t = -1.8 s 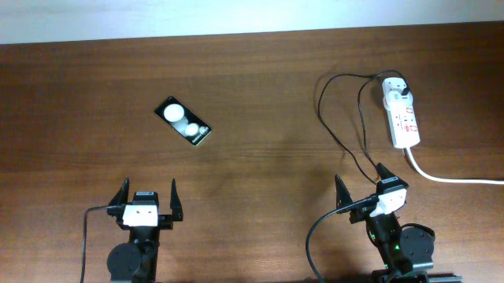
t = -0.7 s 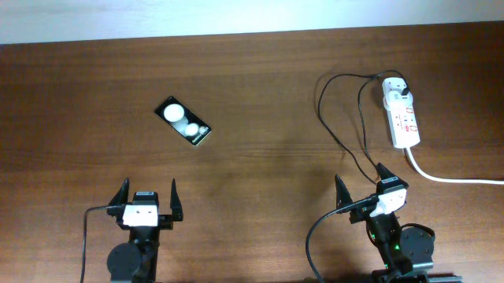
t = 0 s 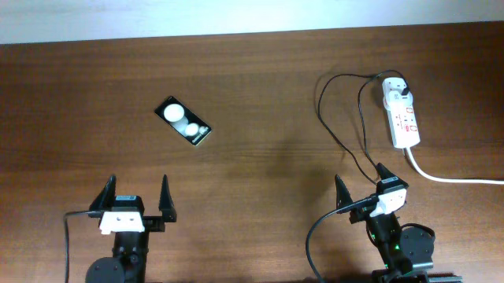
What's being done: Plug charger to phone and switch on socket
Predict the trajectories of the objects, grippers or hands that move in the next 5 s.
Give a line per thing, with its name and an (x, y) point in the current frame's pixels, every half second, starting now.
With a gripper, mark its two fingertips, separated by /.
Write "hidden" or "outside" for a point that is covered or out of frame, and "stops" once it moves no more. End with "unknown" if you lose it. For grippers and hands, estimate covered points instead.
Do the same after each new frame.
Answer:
black smartphone: (183, 121) (183, 121) (183, 121) (183, 121) (183, 121) (183, 121) (183, 123) (182, 126) (182, 126) (177, 121) (166, 96)
robot's left gripper: (117, 176)/(165, 176) (132, 143)/(177, 147) (138, 140)/(179, 129) (159, 121)/(189, 97) (165, 126)/(190, 102) (170, 129)/(195, 107) (173, 132)/(194, 115) (171, 135)/(198, 119) (174, 133)/(195, 119) (170, 129)/(191, 115) (155, 103)/(181, 88)

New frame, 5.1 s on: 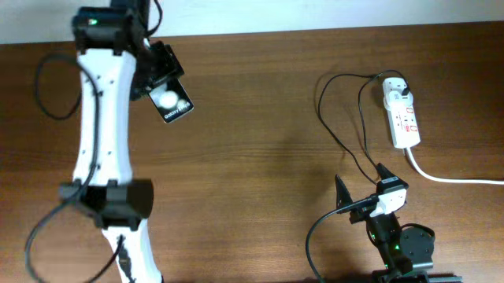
black smartphone: (163, 90) (171, 136) (215, 163) (240, 158) (241, 153) (220, 147) (202, 154) (204, 146) (208, 141) (212, 140) (231, 134)
robot's left gripper: (150, 93)/(177, 77) (111, 168)/(146, 148) (207, 168)/(225, 150) (240, 167)/(245, 140) (238, 169)/(244, 142) (215, 154)/(225, 136) (195, 162)/(210, 147) (189, 164)/(200, 139) (201, 152)/(212, 126) (201, 153)/(212, 126) (194, 158)/(208, 123)
robot's right gripper: (338, 176)/(377, 165) (338, 176)/(377, 165) (338, 176)/(377, 165) (338, 176)/(377, 165) (338, 176)/(377, 165) (338, 176)/(377, 165) (338, 176)/(377, 165) (315, 199)/(325, 188) (271, 180)/(284, 169) (211, 150)/(222, 146) (224, 145)/(224, 144)

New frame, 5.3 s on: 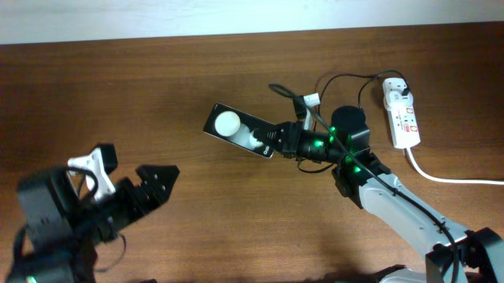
black smartphone: (242, 130) (235, 166) (237, 158) (227, 150) (196, 139) (201, 144) (205, 149) (208, 153) (207, 153) (207, 154) (215, 145)
black charger cable: (357, 119) (357, 119) (357, 119) (357, 119) (357, 119) (357, 119) (357, 119) (355, 123) (350, 131) (345, 140) (345, 152)
robot's left gripper: (149, 187)/(176, 168) (211, 176)/(214, 146) (232, 157)/(232, 149) (223, 142)/(223, 141) (200, 131)/(201, 130) (213, 144)/(213, 144) (211, 145)/(211, 145) stops
robot's right gripper: (256, 134)/(256, 134) (248, 165)/(249, 166) (245, 159)/(245, 159) (240, 153)/(242, 166) (266, 172)/(273, 178) (295, 139)/(322, 154) (315, 66)/(339, 81) (316, 95)/(316, 96) (286, 111)/(304, 115) (296, 105)/(307, 112) (305, 120)/(305, 120)

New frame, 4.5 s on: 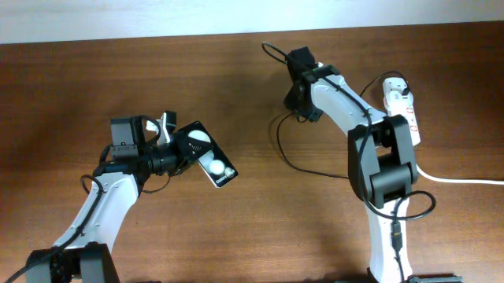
black smartphone: (207, 154) (215, 145) (223, 135) (230, 128) stops
black charger cable: (345, 140) (345, 152) (344, 164) (344, 174) (342, 173) stops
robot's left gripper: (209, 147)/(210, 147) (209, 147)/(210, 147) (220, 123)/(220, 123) (234, 118)/(234, 118) (235, 121)/(235, 121) stops
robot's right gripper: (296, 105)/(307, 112) (305, 120)/(305, 120) (309, 173)/(310, 173) (269, 200)/(269, 200) (270, 195)/(270, 195) (266, 196)/(267, 196) (266, 196)/(267, 196) (263, 197)/(263, 197) (264, 198)/(265, 198) (264, 196)/(264, 196) (260, 196)/(260, 196)

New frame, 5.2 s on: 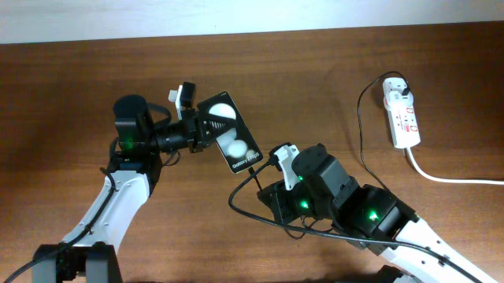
black smartphone: (229, 132) (232, 133) (232, 132) (241, 131) (252, 133) (257, 137) stops
robot's left gripper: (235, 124)/(235, 124) (236, 125)/(236, 125) (235, 121)/(235, 121) (245, 122)/(245, 122) (265, 115)/(266, 114) (258, 135)/(267, 132) (253, 134)/(274, 127) (248, 134)/(276, 126) (227, 134)/(259, 129) (180, 143)/(216, 137) (170, 149)/(212, 144)
robot's right gripper: (260, 195)/(262, 194) (251, 182)/(254, 180) (246, 177)/(247, 177) (274, 195)/(293, 183) (303, 220)/(334, 200) (310, 229)/(347, 208) (312, 232)/(349, 211) (314, 235)/(352, 214) (314, 235)/(352, 214) (314, 234)/(352, 214) (318, 228)/(344, 214)

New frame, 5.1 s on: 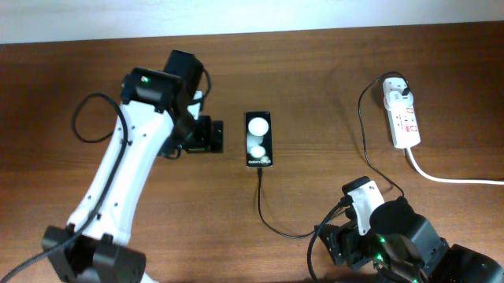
robot's left gripper: (175, 152)/(218, 149) (151, 178)/(169, 178) (159, 195)/(159, 195) (147, 202)/(180, 193) (140, 204)/(187, 191) (139, 204)/(187, 192) (132, 209)/(180, 195) (104, 221)/(149, 195) stops
robot's right gripper: (317, 229)/(345, 213) (313, 231)/(348, 211) (306, 224)/(343, 203) (302, 204)/(306, 201) (326, 180)/(326, 180) (380, 174)/(380, 174) (413, 131)/(413, 131) (441, 101)/(441, 101) (418, 107)/(418, 107) (409, 107)/(409, 108) (407, 109)/(407, 110)

